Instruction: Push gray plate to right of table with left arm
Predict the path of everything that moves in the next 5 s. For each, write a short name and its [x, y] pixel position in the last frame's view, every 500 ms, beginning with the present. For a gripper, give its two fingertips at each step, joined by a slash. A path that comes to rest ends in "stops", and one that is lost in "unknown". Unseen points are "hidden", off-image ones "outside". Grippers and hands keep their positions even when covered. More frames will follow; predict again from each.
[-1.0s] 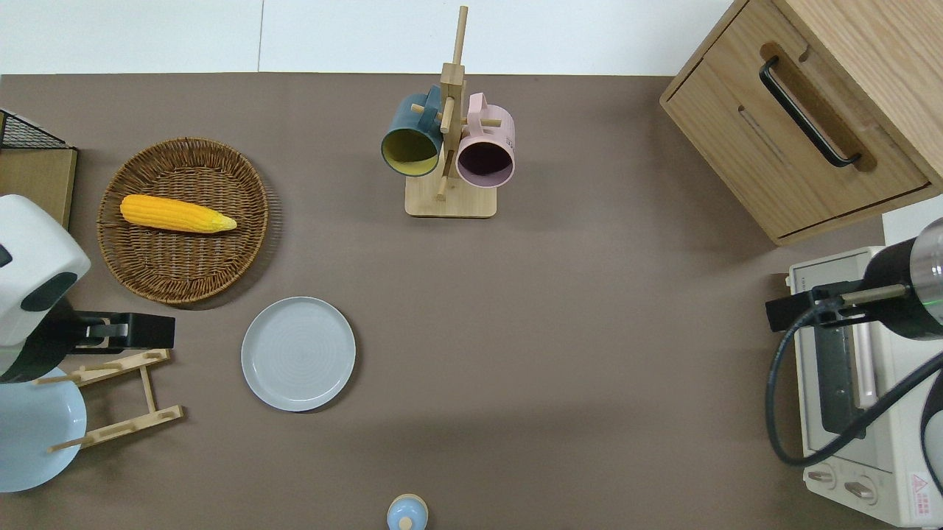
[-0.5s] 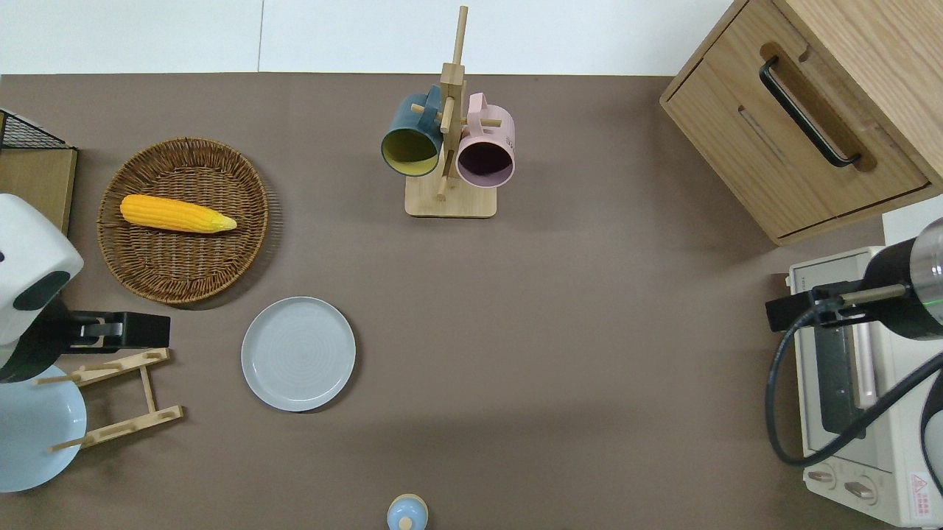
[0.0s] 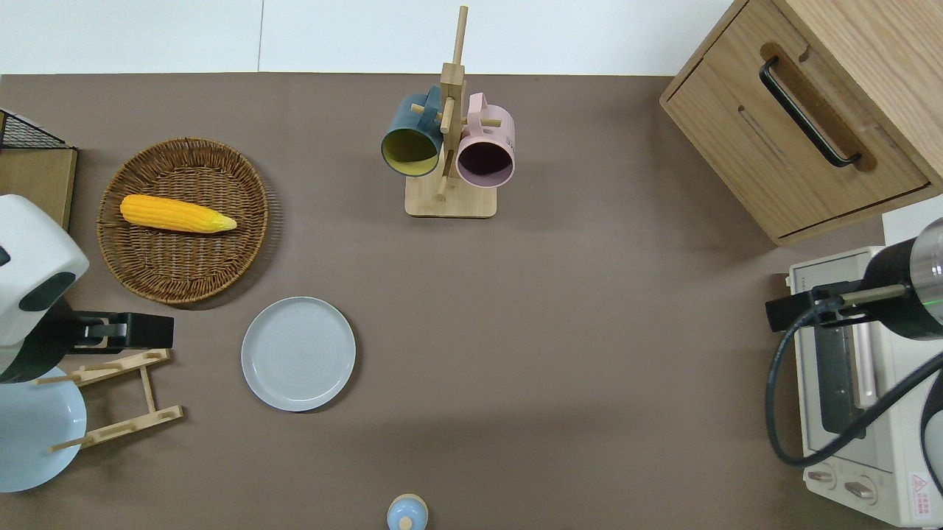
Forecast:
gray plate: [299, 353] [299, 353] [299, 353] [299, 353] [299, 353] [299, 353] [299, 353] [299, 353] [304, 354] [337, 356] [370, 359]
robot's left gripper: [164, 337]/[71, 340] [163, 338]/[70, 341] [160, 349]/[69, 353] [161, 360]/[76, 368] [202, 357]/[129, 363] [235, 362]/[174, 369] [255, 364]/[203, 371] [262, 365]/[221, 372] [260, 363]/[235, 368] [254, 363]/[252, 364] [311, 370]/[310, 371]

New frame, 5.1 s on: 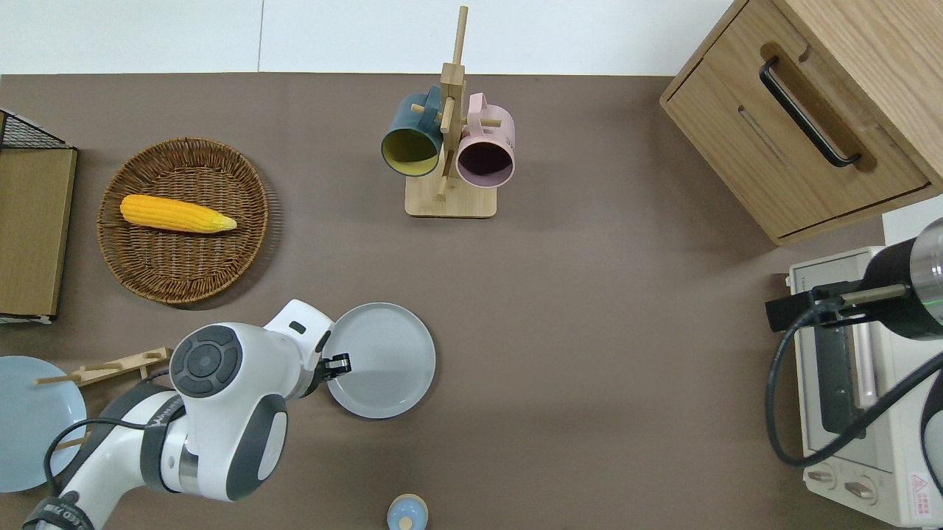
gray plate: [379, 359] [438, 370] [492, 371] [520, 372] [540, 374] [553, 375] stops
metal grabber tool: hidden hidden hidden hidden hidden hidden hidden hidden hidden [645, 38] [625, 74]
robot's left gripper: [330, 375]/[328, 375] [388, 387]/[386, 388] [445, 390]/[444, 391] [483, 394]/[481, 395] [503, 396]/[499, 398] [518, 389]/[481, 402] [494, 381]/[441, 390] [369, 362]/[309, 360] [278, 358]/[206, 355] [204, 368]/[122, 367] [169, 360]/[78, 361]

